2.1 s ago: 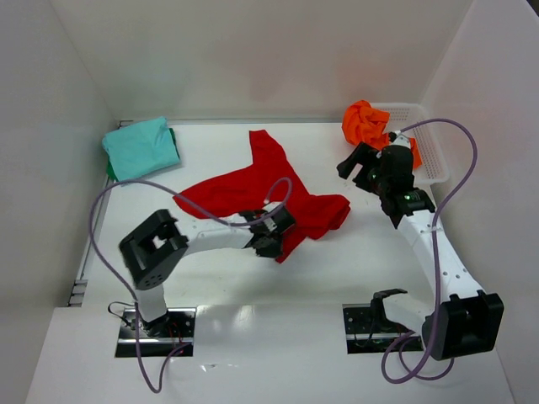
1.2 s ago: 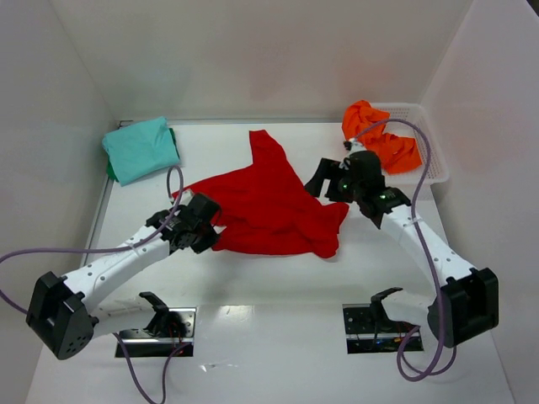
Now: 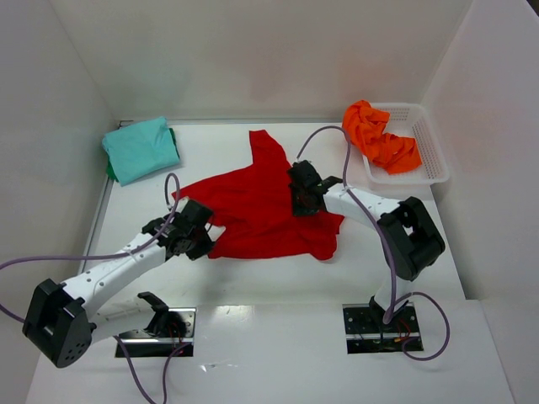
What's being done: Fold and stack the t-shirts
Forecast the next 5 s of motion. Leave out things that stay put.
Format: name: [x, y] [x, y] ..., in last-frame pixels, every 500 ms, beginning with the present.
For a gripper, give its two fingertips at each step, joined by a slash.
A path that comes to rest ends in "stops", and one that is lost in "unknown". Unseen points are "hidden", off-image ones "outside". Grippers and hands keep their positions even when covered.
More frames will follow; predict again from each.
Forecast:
red t-shirt: [264, 210] [263, 202] [258, 174] [263, 169] [255, 224] [241, 241] [253, 203] [272, 135] [272, 216] [257, 253] [271, 208]
left gripper: [194, 259]/[214, 245] [191, 236]/[201, 227] [164, 167]/[161, 164] [75, 136]/[70, 136] [83, 160]/[78, 158] [164, 153]/[160, 150] [162, 143]/[159, 140] [128, 100]/[123, 98] [71, 192]/[64, 192] [94, 196]/[88, 195] [111, 170]/[106, 169]
right gripper: [294, 214]/[301, 215] [302, 181]/[305, 184] [344, 110]/[344, 115] [455, 99]/[455, 105] [435, 123]/[435, 129] [337, 119]/[337, 124] [352, 108]/[353, 113] [406, 50]/[405, 56] [509, 125]/[507, 131] [453, 141]/[452, 146] [421, 104]/[420, 109]

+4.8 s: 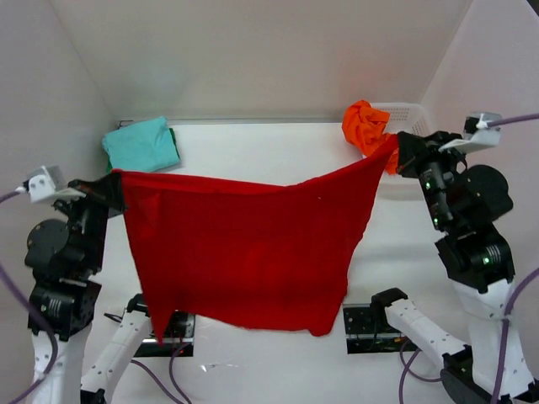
red t-shirt: [249, 244] [295, 170] [296, 247] [276, 234] [264, 203] [275, 184] [271, 285] [257, 252] [250, 237] [252, 235] [249, 233]
left gripper: [120, 173]/[115, 173] [102, 166]/[96, 164] [68, 246]/[61, 246] [102, 203]/[96, 202] [123, 162]/[118, 161] [81, 181]/[74, 181] [32, 248]/[24, 247] [102, 196]/[96, 194] [136, 187]/[131, 185] [163, 171]/[159, 168] [166, 163]/[162, 161]
right gripper: [399, 133]/[398, 138] [444, 73]/[442, 78] [532, 149]/[531, 156] [453, 121]/[452, 127] [394, 88]/[393, 93] [431, 71]/[429, 76] outside [398, 105]/[396, 109] [352, 135]/[352, 139] [333, 124]/[333, 129] [318, 120]/[319, 125]

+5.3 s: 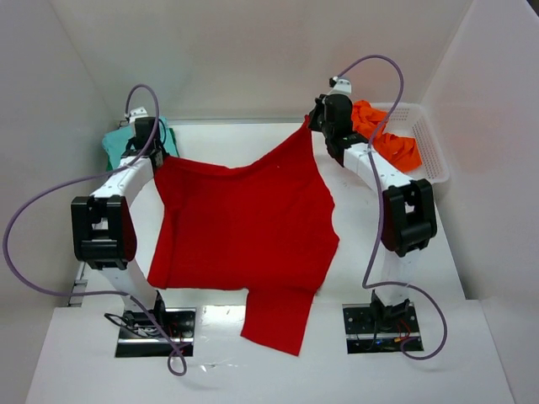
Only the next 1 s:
left gripper: [165, 159]/[161, 157] [167, 163]/[156, 166] [168, 166]/[152, 174]
right gripper: [309, 119]/[310, 123] [306, 114]/[307, 118] [303, 109]/[304, 114]

